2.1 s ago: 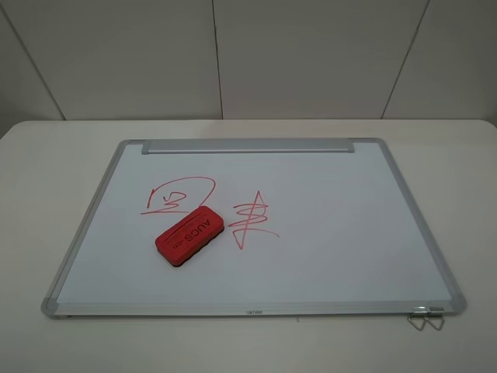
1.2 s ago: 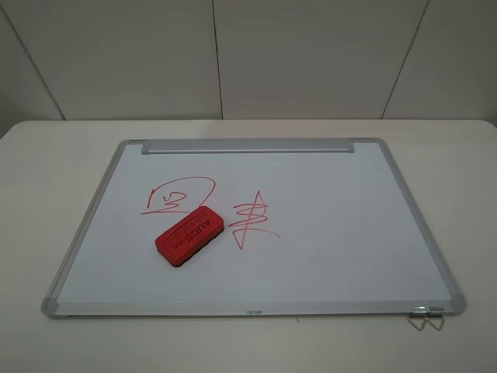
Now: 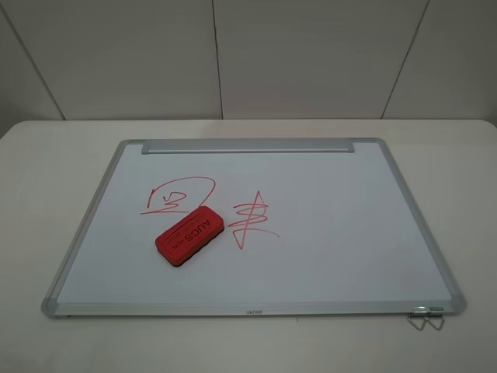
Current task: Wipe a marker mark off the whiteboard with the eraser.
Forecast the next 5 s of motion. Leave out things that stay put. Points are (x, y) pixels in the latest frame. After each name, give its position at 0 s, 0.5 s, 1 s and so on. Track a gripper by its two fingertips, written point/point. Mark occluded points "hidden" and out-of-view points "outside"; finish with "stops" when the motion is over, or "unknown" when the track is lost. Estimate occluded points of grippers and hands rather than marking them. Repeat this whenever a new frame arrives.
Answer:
red whiteboard eraser: (189, 236) (189, 236) (189, 236) (189, 236) (189, 236) (189, 236) (189, 236) (189, 235) (186, 201) (165, 187) (140, 188)
black robot gripper: outside (110, 206)/(106, 201) (196, 225)/(182, 215) (213, 237)/(174, 212) (213, 238)/(172, 214) (212, 245)/(172, 220) (211, 248)/(172, 222) (205, 243)/(179, 225) (203, 207)/(176, 191) (182, 190)/(154, 178) (157, 190)/(128, 182)

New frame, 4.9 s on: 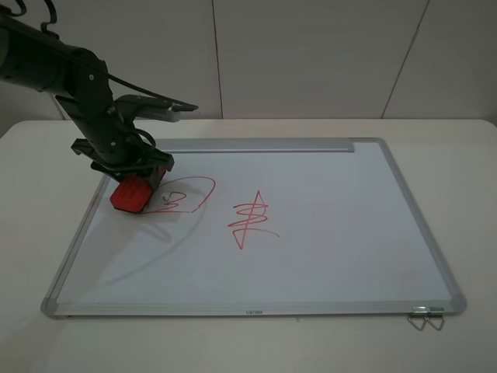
red whiteboard eraser: (139, 186) (144, 195) (170, 191) (208, 202) (189, 189) (167, 178) (186, 185) (205, 194) (191, 188) (149, 185) (113, 231)
black robot gripper: (155, 187)/(127, 180) (161, 198)/(132, 189) (186, 194)/(158, 184) (224, 207)/(196, 195) (205, 191)/(178, 182) (183, 180)/(155, 172) (202, 188)/(175, 178) (221, 198)/(193, 186) (209, 191)/(178, 180) (170, 190)/(133, 181) (134, 232)/(96, 225)

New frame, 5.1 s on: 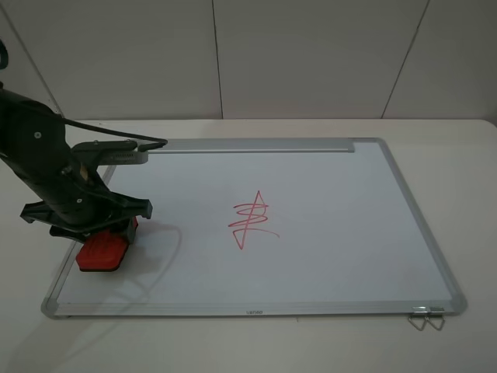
red whiteboard eraser: (107, 240) (111, 247) stops
black robot gripper: (129, 241)/(91, 234) (132, 247)/(95, 241) (138, 246)/(90, 239) (135, 220)/(87, 212) (138, 175)/(89, 165) outside outside outside outside outside outside

